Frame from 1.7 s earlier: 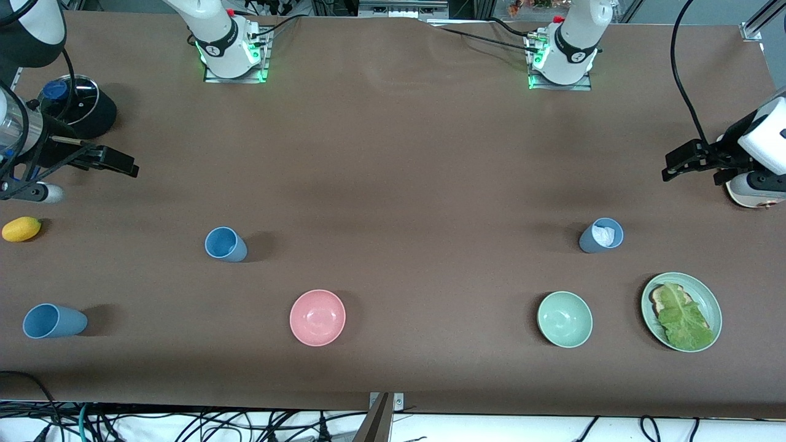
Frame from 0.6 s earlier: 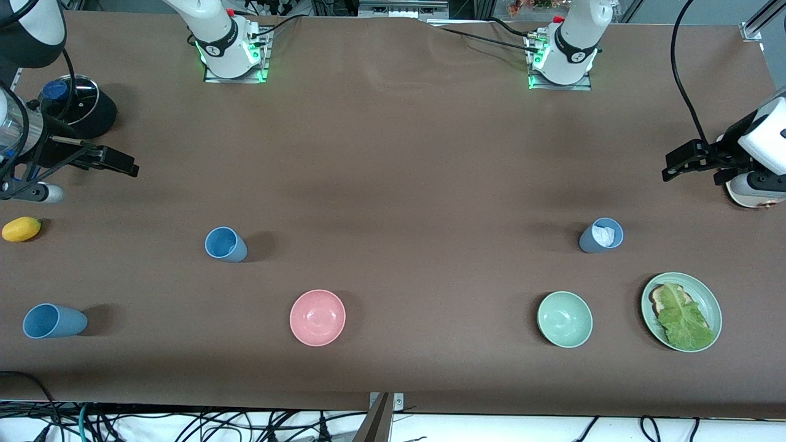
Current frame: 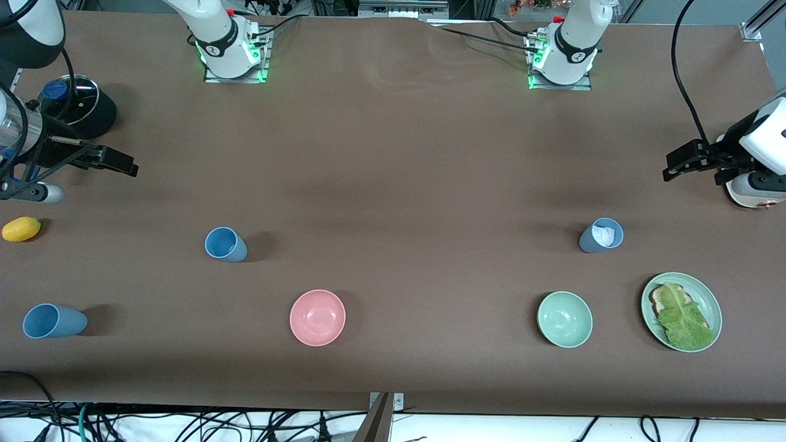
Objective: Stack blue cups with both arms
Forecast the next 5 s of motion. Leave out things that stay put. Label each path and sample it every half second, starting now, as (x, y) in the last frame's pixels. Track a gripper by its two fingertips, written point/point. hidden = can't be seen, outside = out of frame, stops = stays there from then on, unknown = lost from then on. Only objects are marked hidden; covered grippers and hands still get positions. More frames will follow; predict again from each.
robot's left gripper: (666, 176)/(714, 180) (666, 176)/(714, 180) (666, 176)/(714, 180) (666, 176)/(714, 180) (666, 176)/(714, 180) (662, 186)/(707, 188) (633, 214)/(670, 213) (619, 218)/(654, 217) (612, 216)/(645, 215) (608, 217)/(628, 216) (611, 223)/(631, 223)

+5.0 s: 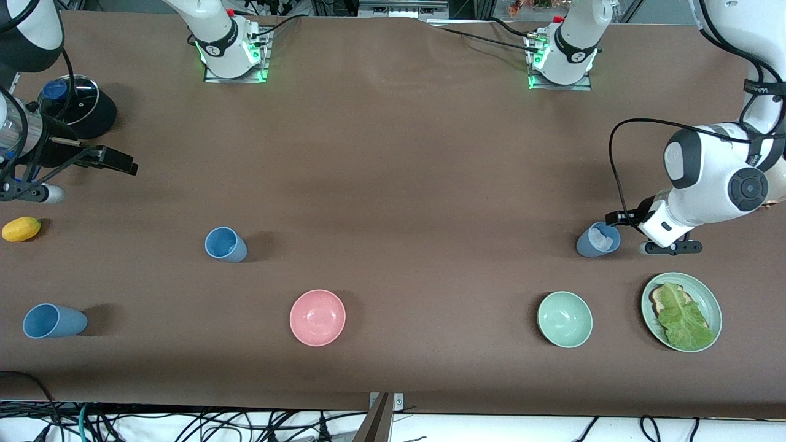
blue cup with white paper inside: (598, 239) (597, 240) (596, 241) (582, 243) (533, 237) (483, 229) (450, 225) (422, 221) stops
robot's left gripper: (611, 223)/(631, 223) (611, 227)/(633, 226) (601, 234)/(618, 233) (604, 238)/(605, 238) (552, 236)/(552, 236) (476, 210)/(476, 210) (433, 204)/(433, 204) (429, 212)/(438, 209) (424, 217)/(453, 204) (478, 235)/(510, 220) (587, 250)/(621, 239)
robot's right gripper: (91, 163)/(134, 170) (91, 163)/(134, 170) (91, 163)/(134, 170) (91, 163)/(134, 170) (91, 163)/(134, 170) (91, 163)/(134, 170) (90, 164)/(133, 171) (90, 164)/(133, 171) (90, 165)/(133, 172) (86, 176)/(129, 183) (112, 196)/(153, 201)

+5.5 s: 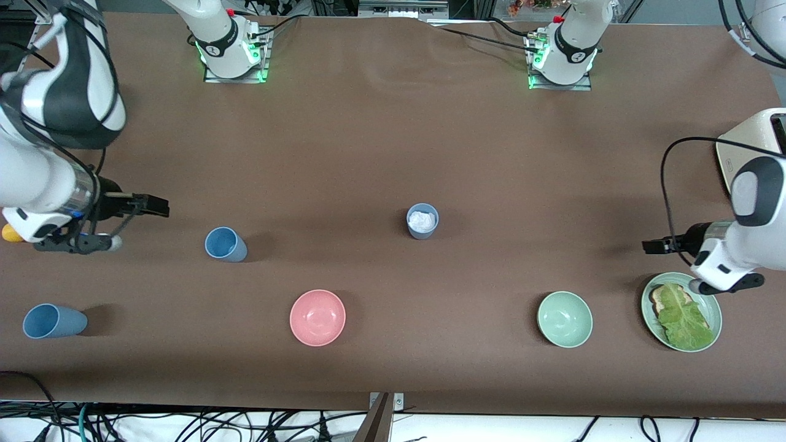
empty blue cup: (225, 244) (225, 244) (225, 244) (226, 243) (228, 241) (238, 241) (311, 220) (356, 214) (400, 210) (427, 207) (425, 207)
robot's left gripper: (646, 244)/(683, 238) (655, 232)/(694, 229) (655, 210)/(699, 207) (675, 180)/(723, 181) (672, 180)/(720, 185) (664, 180)/(712, 186) stops
robot's right gripper: (125, 212)/(166, 212) (167, 242)/(204, 241) (179, 242)/(214, 240) (194, 239)/(215, 238) (212, 238)/(214, 238) (218, 239)/(220, 239) (293, 216)/(295, 216) (376, 188)/(378, 188) (411, 194)/(412, 194) stops

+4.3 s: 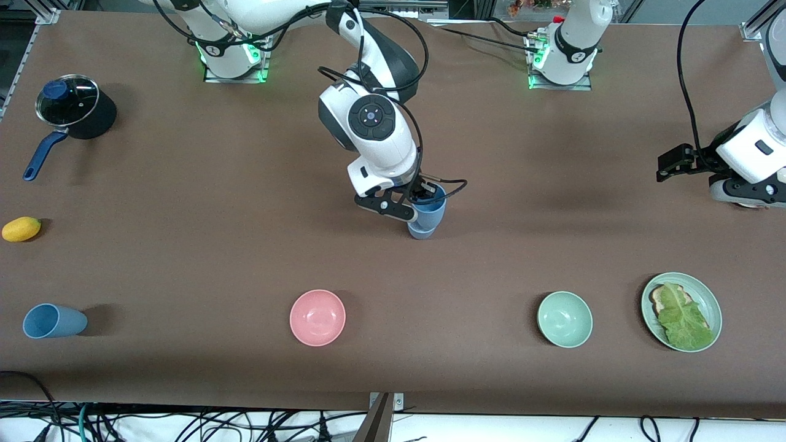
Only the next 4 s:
robot's right gripper: (413, 195)/(415, 196) (408, 194)/(410, 195) (408, 195)/(410, 196) (400, 196)/(417, 202) (346, 212)/(382, 223) (214, 214)/(255, 223) (112, 188)/(152, 193) (79, 167)/(125, 171) (82, 167)/(129, 171)

